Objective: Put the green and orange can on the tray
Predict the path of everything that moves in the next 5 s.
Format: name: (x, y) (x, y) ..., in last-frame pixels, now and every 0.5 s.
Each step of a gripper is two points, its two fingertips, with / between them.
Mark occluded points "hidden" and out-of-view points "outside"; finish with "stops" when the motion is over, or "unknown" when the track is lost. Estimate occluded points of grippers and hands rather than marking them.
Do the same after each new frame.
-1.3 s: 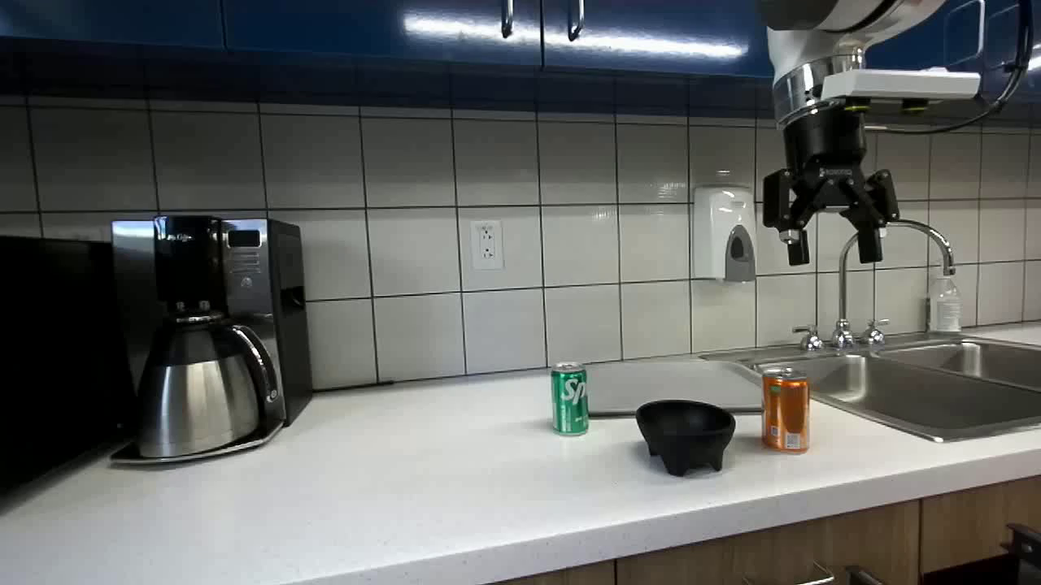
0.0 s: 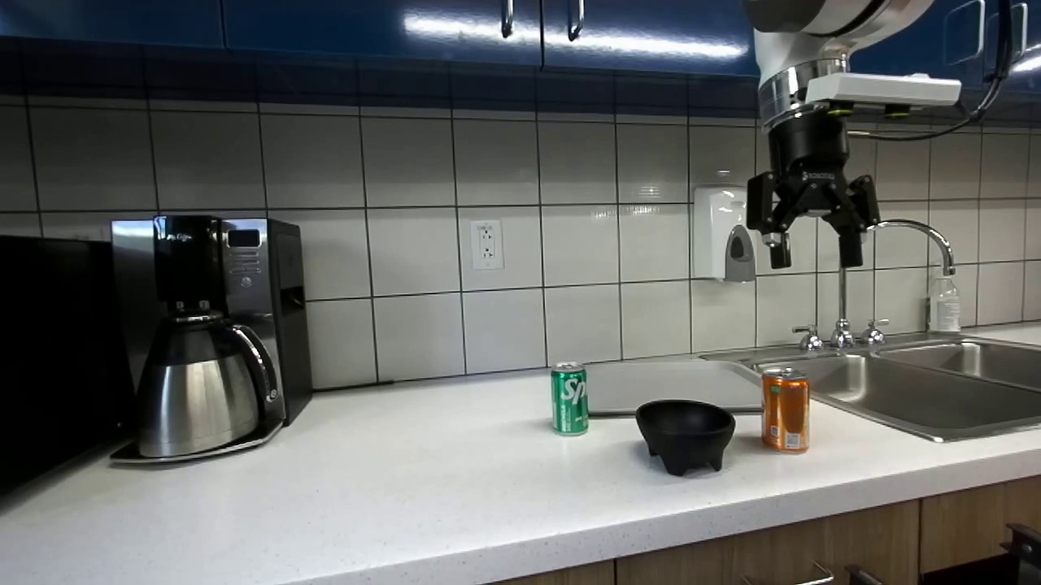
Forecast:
gripper: (847, 266)/(786, 268) (732, 303)/(666, 303) (644, 318)/(577, 321) (604, 334)/(544, 340) (588, 345)/(532, 348) (596, 350)/(542, 354) (593, 359)/(540, 363) (598, 364)/(545, 369) (602, 373)/(549, 378) (600, 389)/(547, 396) (597, 392)/(545, 399)

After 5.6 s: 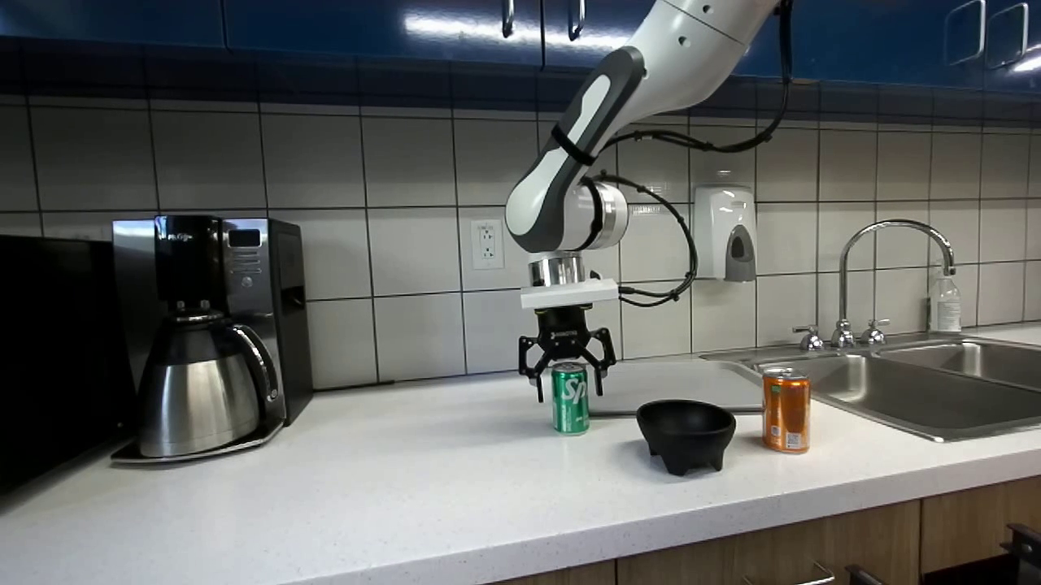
green Sprite can: (569, 400) (568, 398) (565, 391) (574, 361) (590, 342) (604, 361) (603, 367) (610, 373) stops
gripper: (598, 394)/(545, 401) (589, 401)/(552, 406) (587, 396)/(551, 401) (590, 364)/(556, 368) (609, 343)/(576, 347) (623, 364)/(591, 368) (622, 371)/(590, 375) (630, 361)/(583, 367) (629, 348)/(583, 353) (629, 330)/(582, 335) (635, 332)/(585, 340)

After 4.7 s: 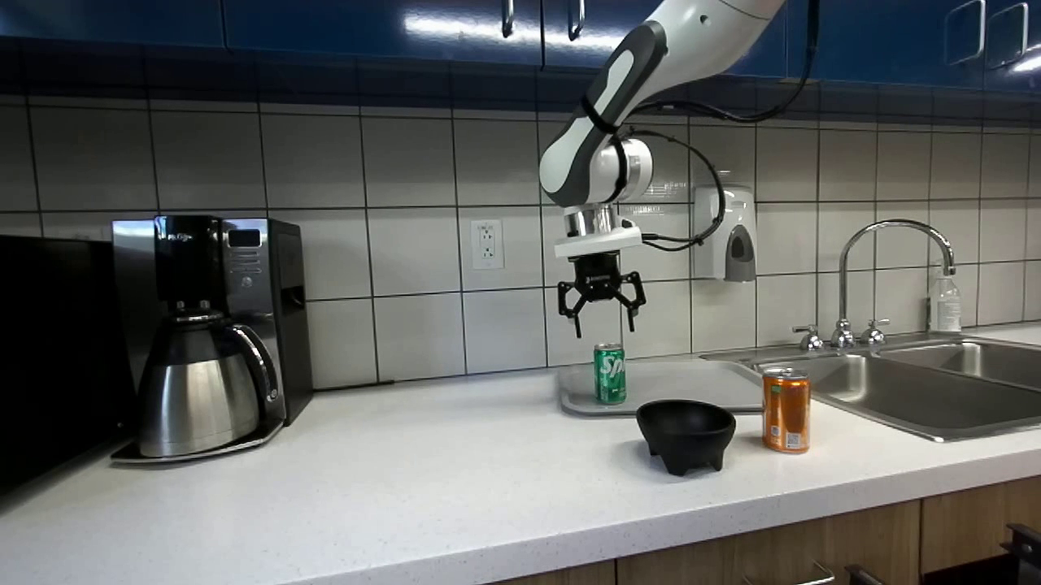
gripper: (630, 330)/(583, 337) (643, 332)/(592, 341) (682, 324)/(629, 332) (741, 301)/(692, 307) (778, 300)/(727, 306) (811, 307)/(760, 313) (822, 325)/(773, 332) (817, 347)/(769, 355) (813, 360)/(766, 369) (817, 371)/(771, 381) (817, 379)/(771, 390)

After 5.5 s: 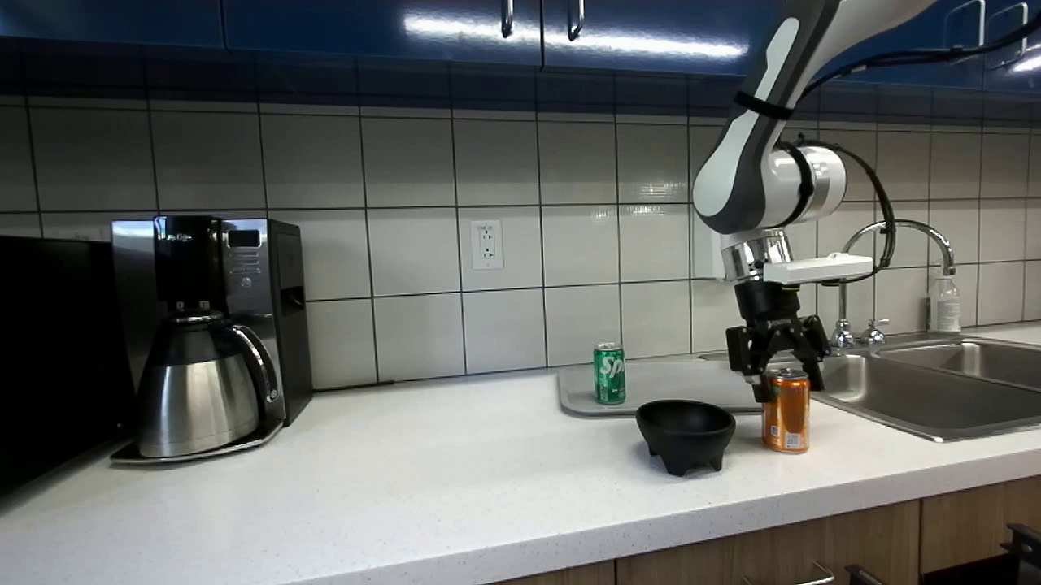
orange soda can: (786, 411) (786, 411) (788, 411) (786, 409) (766, 369) (743, 349) (722, 343) (712, 355) (709, 360) (707, 367) (706, 371)
gripper: (813, 389)/(768, 401) (816, 398)/(771, 410) (814, 406)/(779, 416) (811, 407)/(781, 415) (789, 367)/(761, 375) (761, 335)/(733, 341) (741, 344)/(714, 349) (730, 355)/(704, 361) (728, 361)/(702, 366) (726, 367)/(700, 373) (728, 364)/(695, 371)

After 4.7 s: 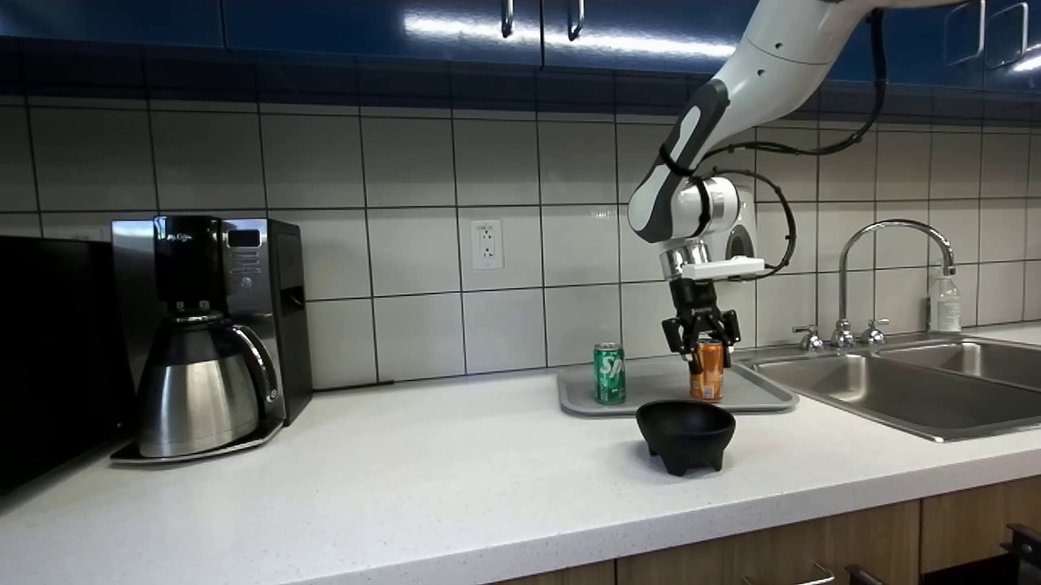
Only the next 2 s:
gripper: (726, 369)/(700, 374) (729, 359)/(691, 367) (729, 342)/(691, 349) (749, 332)/(708, 339) (790, 336)/(745, 343)

